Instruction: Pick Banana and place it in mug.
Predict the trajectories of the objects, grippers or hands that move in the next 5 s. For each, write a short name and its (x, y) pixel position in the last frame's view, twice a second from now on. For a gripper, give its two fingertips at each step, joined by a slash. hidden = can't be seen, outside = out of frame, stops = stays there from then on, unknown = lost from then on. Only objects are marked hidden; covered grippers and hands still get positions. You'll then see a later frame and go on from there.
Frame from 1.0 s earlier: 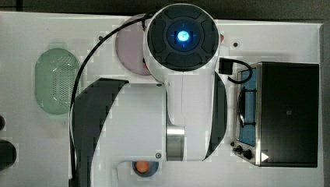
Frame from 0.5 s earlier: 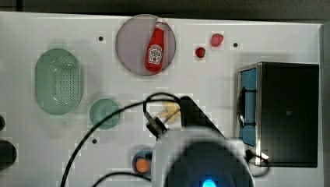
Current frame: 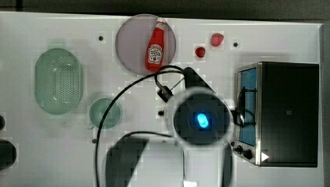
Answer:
yellow peeled banana: hidden (171, 111) (171, 111) hidden hidden hidden hidden hidden (109, 113) hidden hidden
gripper: (191, 123)/(169, 99) (188, 130)/(168, 118) (181, 115)/(160, 107) (176, 118)/(159, 112) (178, 110)/(168, 107) (175, 110)/(164, 106) (145, 106)/(129, 100) (89, 129)/(78, 123) (104, 128)/(93, 121) (106, 127)/(87, 112) (115, 119)/(94, 99)

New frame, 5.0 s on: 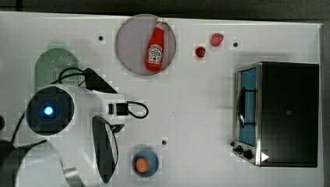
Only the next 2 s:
gripper: (115, 120)/(93, 99) (157, 123)/(135, 95) (198, 132)/(179, 102) (206, 131)/(185, 98) (194, 132)/(173, 100)

